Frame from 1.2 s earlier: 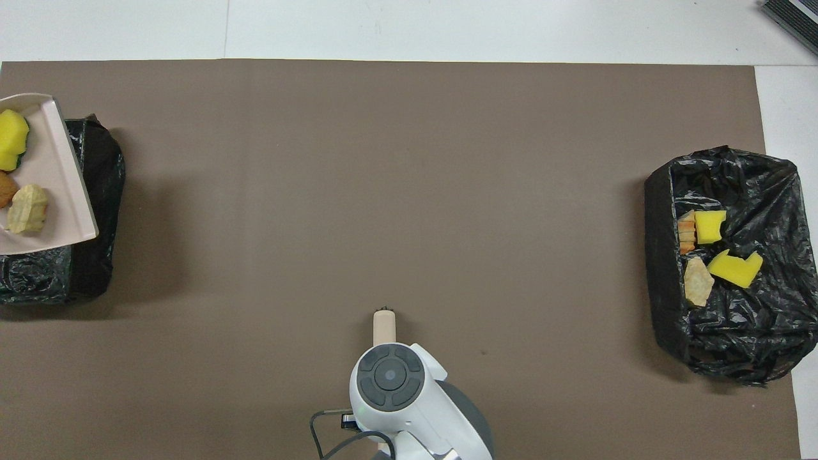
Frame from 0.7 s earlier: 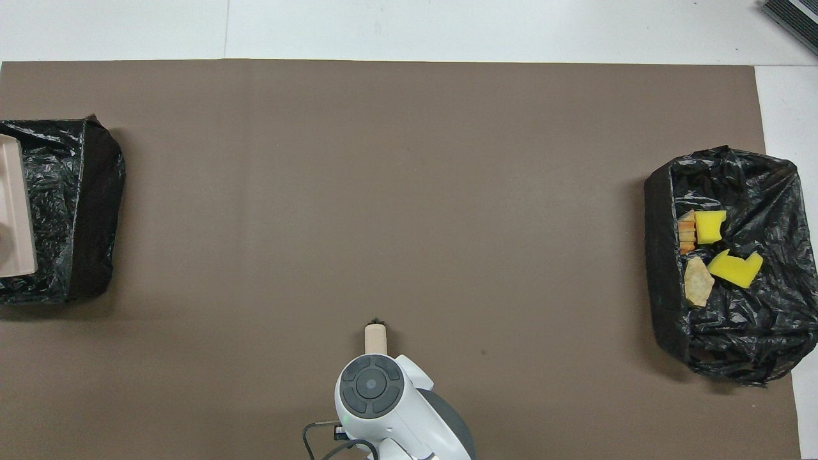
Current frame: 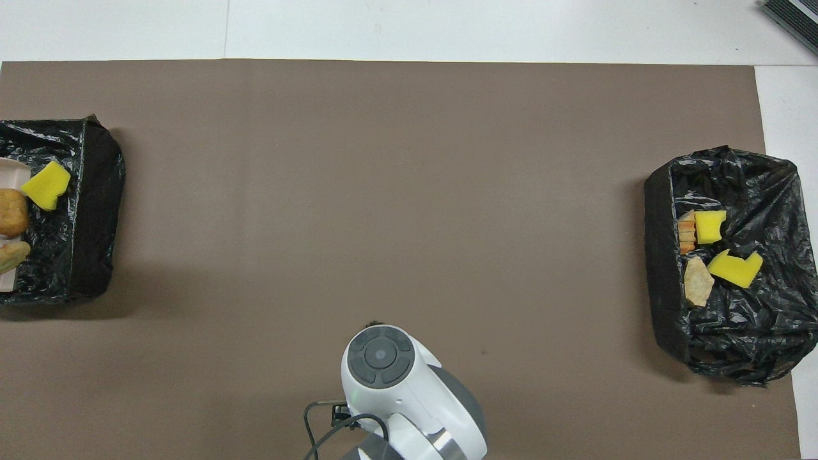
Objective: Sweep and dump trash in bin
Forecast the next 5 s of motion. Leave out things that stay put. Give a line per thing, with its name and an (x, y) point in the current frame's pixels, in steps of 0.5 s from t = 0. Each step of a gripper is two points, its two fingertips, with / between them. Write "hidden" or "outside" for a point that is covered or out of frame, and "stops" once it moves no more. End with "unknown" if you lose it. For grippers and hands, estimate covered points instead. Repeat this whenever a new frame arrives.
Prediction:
beige dustpan: (3, 225) hidden hidden (78, 193) (221, 197) (313, 204) (367, 211) (391, 211) stops
yellow sponge piece: (46, 185) (55, 170) hidden hidden hidden (55, 170) (55, 170) (55, 170) (55, 170) hidden hidden
brown oval food piece: (10, 212) (43, 203) hidden hidden hidden (43, 203) (43, 203) (43, 203) hidden hidden hidden
pale tan food chunk: (9, 257) (30, 238) hidden hidden hidden (31, 238) (31, 238) (31, 238) hidden (31, 238) (31, 238)
robot's left gripper: outside outside outside outside (173, 252)/(159, 241) (312, 261)/(295, 257) (379, 270)/(363, 269) (406, 255)/(380, 256) (338, 239)/(286, 238) (189, 241)/(128, 232) (81, 232)/(7, 220)
robot's right gripper: (408, 424)/(358, 425) (472, 333)/(419, 329) (577, 261)/(521, 261) (700, 219)/(638, 219) (810, 215)/(741, 206) outside/(749, 218) (816, 225)/(746, 209) (811, 209)/(742, 195) stops

